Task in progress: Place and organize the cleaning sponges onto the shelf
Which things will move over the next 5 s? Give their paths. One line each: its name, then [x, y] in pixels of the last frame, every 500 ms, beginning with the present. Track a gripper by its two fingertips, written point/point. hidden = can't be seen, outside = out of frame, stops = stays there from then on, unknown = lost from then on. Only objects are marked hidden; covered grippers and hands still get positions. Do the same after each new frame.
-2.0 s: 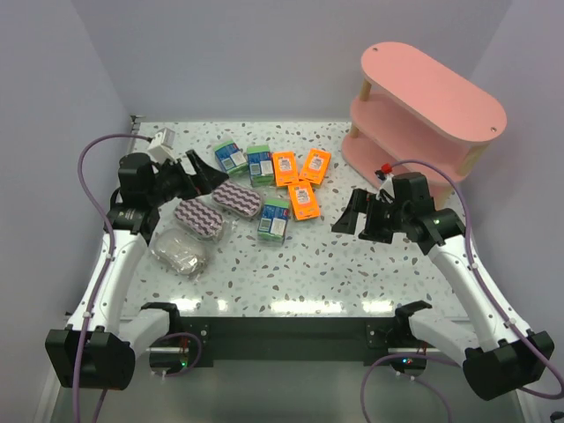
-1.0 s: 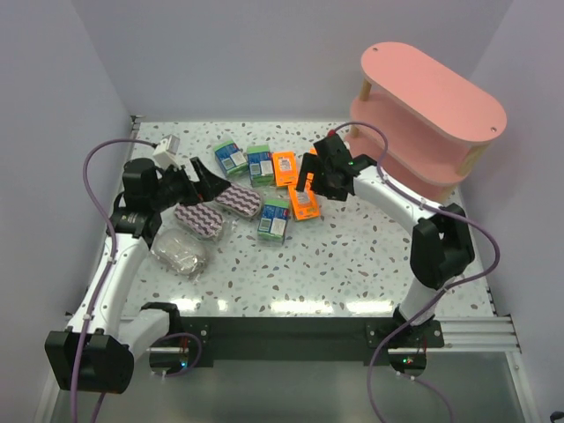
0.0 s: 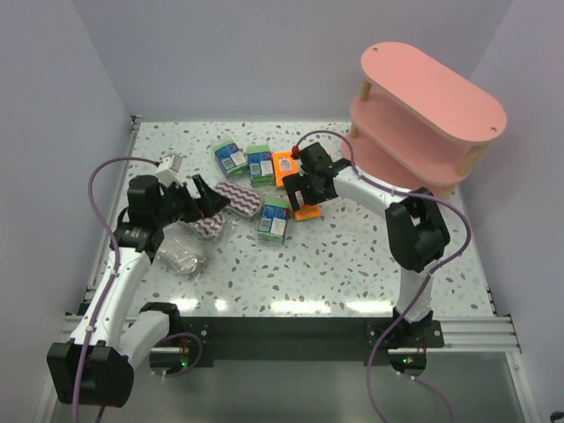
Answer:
orange sponge pack: [304, 201] [308, 202] [334, 201] [379, 200] [397, 202] [390, 210] [389, 212] [389, 213] [400, 218] [415, 232] [418, 253]
robot's left gripper: [207, 204]/[228, 200] [207, 205]/[228, 201] [208, 208]/[230, 204] [215, 211]/[235, 207] [215, 212]/[235, 207] [215, 218]/[235, 213] [215, 218]/[235, 213] [215, 219]/[235, 216] [214, 221]/[234, 217] [214, 221]/[234, 218] [219, 225]/[237, 221]
robot's right gripper: [294, 209]/[319, 200] [298, 215]/[320, 209] [318, 216]/[341, 213] [375, 208]/[397, 215] [388, 204]/[409, 216] [384, 197]/[409, 213] [374, 209]/[398, 218] [360, 233]/[360, 233] [380, 221]/[380, 221] [385, 219]/[392, 220] [392, 223]/[420, 235]

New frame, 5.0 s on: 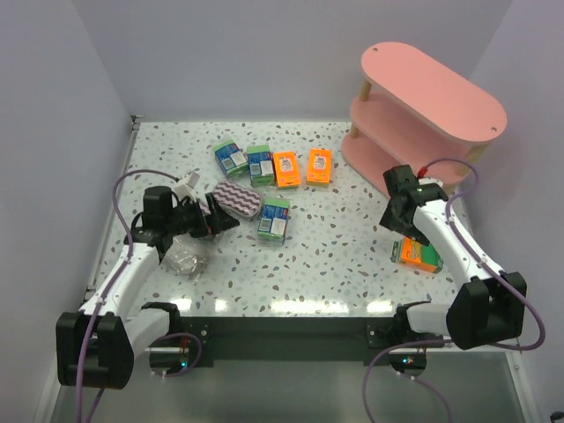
orange sponge pack: [418, 255] [418, 255] [416, 251] [391, 234] [353, 231] [344, 231] [344, 231] [344, 231] [343, 231] [338, 232] [323, 240]
robot's left gripper: [219, 225]/[238, 222] [221, 227]/[239, 225] [220, 229]/[239, 228] [220, 229]/[239, 227] [238, 233]/[256, 233] [255, 217]/[274, 218] [294, 204]/[315, 213] [321, 201]/[337, 215] [334, 208]/[347, 220] [335, 220]/[336, 221] [322, 227]/[323, 227]
robot's right gripper: [395, 228]/[422, 241] [424, 249]/[440, 275] [424, 246]/[433, 276] [395, 227]/[409, 249] [347, 218]/[370, 233] [345, 222]/[372, 235] [355, 215]/[378, 235] [367, 233]/[391, 255] [368, 238]/[393, 260] [365, 237]/[391, 258] [343, 225]/[368, 240]

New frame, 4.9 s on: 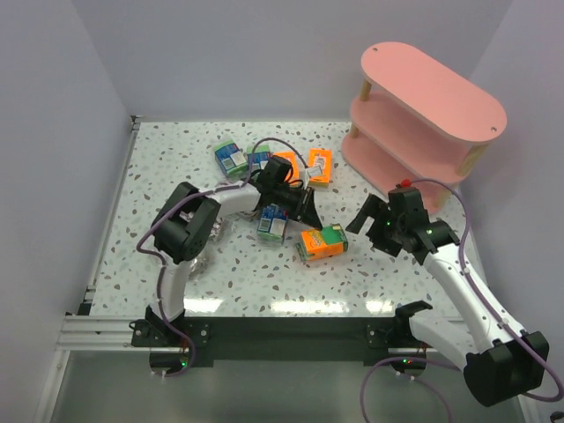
orange sponge pack: [323, 242] [329, 227] [328, 227] [358, 215] [364, 212] [350, 207] [343, 199] [342, 197] [342, 197] [342, 197] [342, 201]
robot's left gripper: [321, 227]/[322, 227] [326, 210]/[326, 209] [324, 212]/[324, 211] [289, 197]/[307, 194] [253, 204]/[276, 203] [229, 202]/[257, 201] [223, 204]/[252, 202] [231, 208]/[258, 207] [232, 215]/[258, 214] [232, 218]/[259, 217] [234, 220]/[260, 220]
robot's right gripper: [348, 228]/[373, 244] [334, 218]/[353, 235] [335, 218]/[343, 227] [362, 205]/[374, 210] [361, 198]/[371, 195] [325, 213]/[345, 200] [317, 214]/[347, 206] [341, 201]/[360, 208] [338, 200]/[351, 217] [336, 201]/[342, 210] [347, 218]/[347, 218]

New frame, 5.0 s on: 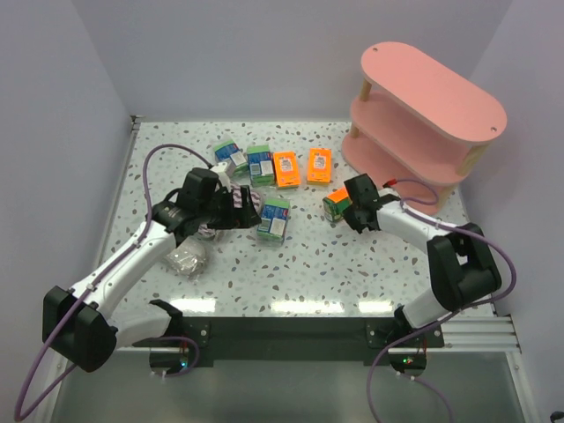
orange sponge pack: [342, 202] [347, 209] [347, 209] [346, 207] [337, 215] [325, 213] [322, 215] [319, 218] [319, 218] [319, 218] [320, 227]
robot's left gripper: [234, 221]/[260, 220] [236, 221]/[262, 221] [238, 221]/[264, 220] [237, 221]/[262, 220] [236, 222]/[262, 221] [237, 226]/[262, 225] [241, 226]/[265, 225] [281, 202]/[282, 202] [300, 246]/[300, 246] [298, 245]/[298, 245] [299, 239]/[299, 239]
robot's right gripper: [348, 220]/[348, 220] [365, 235]/[368, 239] [341, 196]/[361, 217] [336, 196]/[350, 212] [338, 221]/[341, 224] [308, 214]/[317, 230] [325, 225]/[343, 241] [347, 223]/[347, 223] [340, 178]/[341, 178] [338, 191]/[338, 191] [336, 213]/[337, 213]

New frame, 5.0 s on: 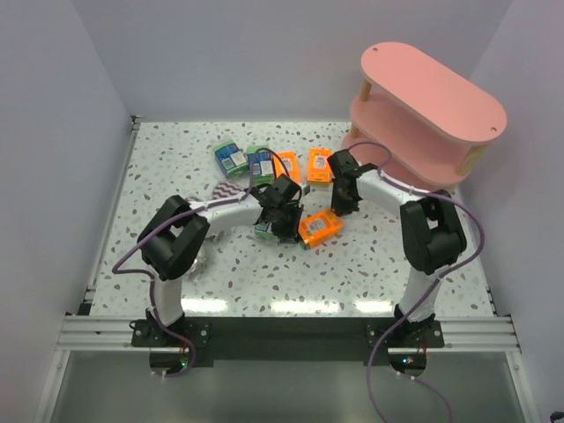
orange sponge pack: [320, 228] [318, 233] [320, 234] [320, 234] [321, 232] [331, 220] [365, 198] [398, 193] [410, 191] [412, 188] [417, 189]
robot's left gripper: [298, 239]/[298, 239] [308, 214]/[308, 214] [314, 206]/[314, 206] [284, 220]/[284, 220] [269, 234]/[269, 234] [260, 237]/[260, 237] [257, 241]/[257, 241] [259, 240]/[259, 240] [257, 242]/[257, 242] [261, 234]/[261, 234] [262, 234]/[262, 234]
robot's right gripper: [338, 215]/[338, 215] [340, 253]/[340, 253] [335, 258]/[352, 261] [326, 254]/[343, 266] [329, 242]/[330, 245] [341, 227]/[341, 228] [370, 207]/[370, 208] [397, 201]/[397, 201] [405, 204]/[405, 204] [405, 198]/[405, 198] [410, 199]/[410, 199]

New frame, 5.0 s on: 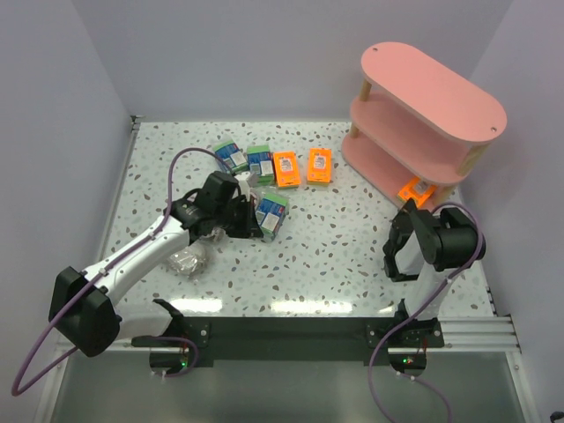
orange sponge pack: [319, 167] [319, 167] [319, 167] [319, 167] [319, 167] [319, 167] [319, 167] [320, 166] [331, 165] [357, 170] [380, 168]
robot's left gripper: [262, 234]/[262, 234] [263, 234]/[263, 234] [261, 237]/[261, 237] [256, 235]/[264, 235] [247, 231]/[265, 231] [233, 229]/[258, 228] [230, 231]/[255, 229] [229, 234]/[254, 232] [230, 237]/[254, 235] [236, 237]/[258, 235] [239, 240]/[260, 238]
robot's right gripper: [411, 199]/[411, 199] [416, 200]/[416, 201] [414, 191]/[409, 199] [405, 182]/[403, 201] [344, 212]/[354, 232] [312, 167]/[318, 186] [315, 163]/[318, 183] [315, 173]/[317, 188] [324, 177]/[324, 177] [355, 176]/[355, 176] [371, 178]/[371, 178]

